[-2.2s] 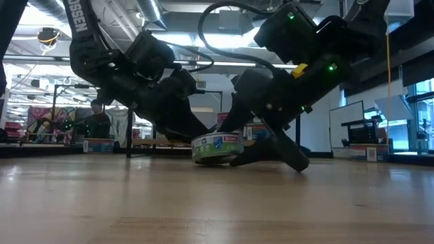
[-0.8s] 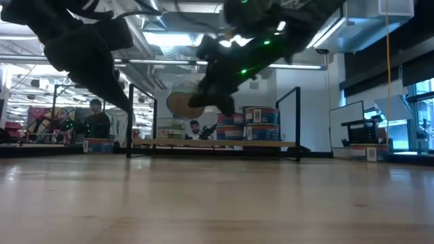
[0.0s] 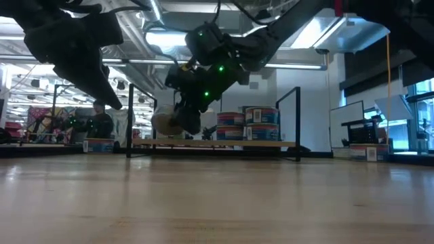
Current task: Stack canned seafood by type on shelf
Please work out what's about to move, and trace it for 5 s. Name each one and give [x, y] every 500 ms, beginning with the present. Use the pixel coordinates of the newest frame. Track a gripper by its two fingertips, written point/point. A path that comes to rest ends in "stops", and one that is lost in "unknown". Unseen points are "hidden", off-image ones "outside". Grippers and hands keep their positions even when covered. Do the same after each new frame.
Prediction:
green tuna can: [168, 121] [168, 126] [169, 130] [167, 132] [158, 132] stops
green tuna can: hidden hidden hidden hidden hidden hidden hidden hidden hidden [38, 161] [162, 161]
robot's left gripper: [120, 108]/[117, 105] [120, 107]/[118, 104] [121, 107]/[119, 104] [121, 107]/[119, 104] [122, 107]/[120, 104] [130, 99]/[125, 95] [112, 50]/[97, 36] outside outside [37, 146]/[29, 148] [210, 140]/[210, 140]
robot's right gripper: [172, 123]/[175, 115] [164, 126]/[171, 115] [176, 117]/[181, 108] [181, 132]/[188, 128] [169, 123]/[177, 120] [192, 112]/[192, 108] [233, 129]/[233, 123] [218, 115]/[221, 113] [209, 102]/[214, 105] [213, 128]/[216, 125] [247, 160]/[243, 151]

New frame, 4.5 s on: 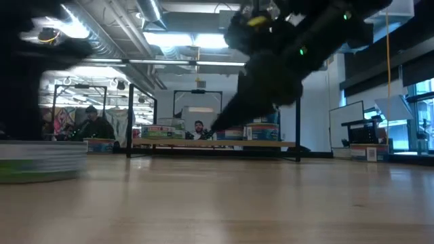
green tuna can: [38, 161] [162, 161] [212, 161] [213, 161] [216, 158] [222, 155] [224, 150] [215, 136] [198, 112] [180, 87] [170, 102]
robot's left gripper: [37, 146]/[29, 148] [210, 140]/[210, 140] [202, 118]/[202, 118] [202, 143]/[202, 143] [203, 155]/[203, 155] [206, 160]/[206, 160] [207, 158]/[207, 158] [191, 133]/[191, 133] [133, 116]/[133, 116] [117, 119]/[117, 119] [114, 122]/[114, 122]
robot's right gripper: [213, 128]/[216, 125] [247, 160]/[243, 151] [262, 124]/[253, 118] [227, 154]/[212, 133] [223, 171]/[210, 138] [236, 171]/[220, 134] [235, 178]/[219, 149] [236, 151]/[228, 135] [202, 79]/[202, 71] [178, 83]/[182, 78] [164, 102]/[168, 97]

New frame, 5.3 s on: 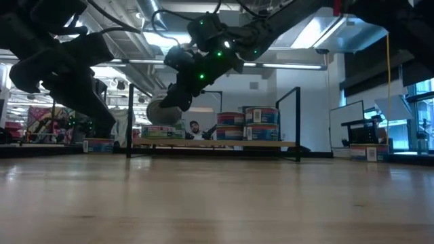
green tuna can: [164, 110] [164, 111] [164, 112] [163, 114] [161, 117] [159, 120] stops
robot's left gripper: [114, 123]/[113, 123] [114, 123]/[113, 123] [114, 123]/[113, 123] [114, 123]/[113, 123] [114, 123]/[113, 123] [118, 118]/[118, 118] [146, 94]/[146, 94] [172, 106]/[171, 106] [176, 108]/[176, 108] stops
robot's right gripper: [163, 105]/[168, 99] [166, 111]/[171, 105] [162, 111]/[167, 105] [164, 113]/[171, 104] [165, 118]/[173, 108] [185, 96]/[187, 85] [306, 107]/[292, 102] outside outside [394, 153]/[391, 152] [320, 159]/[317, 158]

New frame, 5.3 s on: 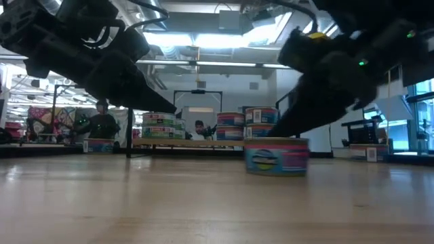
blue and pink salmon can: [277, 157] [266, 156] [255, 156] [248, 155] [260, 152] [262, 150] [261, 147] [259, 145] [258, 137] [249, 98] [227, 88]
robot's left gripper: [175, 110]/[175, 110] [192, 91]/[192, 91] [253, 105]/[254, 104] [248, 128]/[248, 128] [250, 154]/[252, 154] [251, 154]/[253, 152] [251, 154]/[254, 150] [251, 154]/[254, 150] [249, 143]/[251, 139] [197, 116]/[196, 113] [154, 121]/[149, 117]
robot's right gripper: [277, 158]/[275, 156] [240, 89]/[238, 90] [277, 63]/[273, 66] [282, 94]/[265, 101] [272, 132]/[255, 122] [280, 156]/[264, 129] [283, 169]/[265, 134] [271, 166]/[258, 136] [269, 158]/[261, 137] [256, 105]/[251, 89] [228, 91]/[230, 80]

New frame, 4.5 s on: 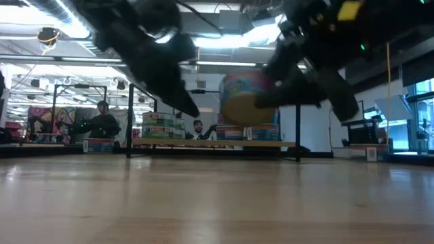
blue and pink salmon can: [249, 98] [227, 88] [224, 120] [227, 127] [226, 131] stops
robot's left gripper: [197, 116]/[196, 113] [154, 121]/[149, 117] [144, 132]/[139, 129] [148, 128]/[143, 125] [148, 129]/[142, 125] [150, 126]/[144, 123] stops
robot's right gripper: [256, 105]/[251, 89] [228, 91]/[230, 80] [222, 122]/[224, 112] [224, 132]/[227, 119] [224, 117]/[229, 99] [289, 77]/[295, 66] [348, 106]/[352, 100] [362, 121]/[362, 120] [361, 133]/[362, 132] [369, 146]/[369, 146] [369, 148]/[369, 148]

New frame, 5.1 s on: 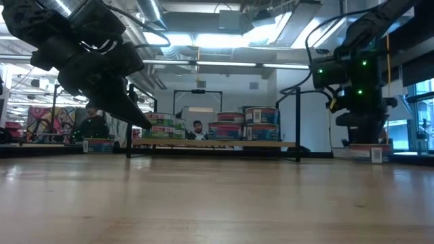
blue and pink salmon can: [370, 153] [339, 154] [307, 155] [272, 155] [233, 155] [233, 155] [237, 153] [239, 150] [242, 146] [241, 143] [242, 98]
robot's left gripper: [150, 127]/[146, 123] [150, 127]/[146, 123] [154, 122]/[150, 117] [173, 119]/[169, 113] [219, 121]/[217, 117] [233, 131]/[229, 129] [232, 146]/[229, 146] [237, 154]/[234, 151] [236, 154]/[234, 149] [236, 150]/[235, 144] [199, 133]/[196, 128]
robot's right gripper: [371, 148]/[371, 148] [374, 150]/[374, 149] [341, 149]/[341, 149] [283, 157]/[283, 157] [237, 126]/[237, 126] [238, 102]/[238, 103] [246, 131]/[229, 130] [257, 148]/[239, 118] [256, 167]/[242, 126] [254, 164]/[245, 143] [256, 109]/[248, 91]

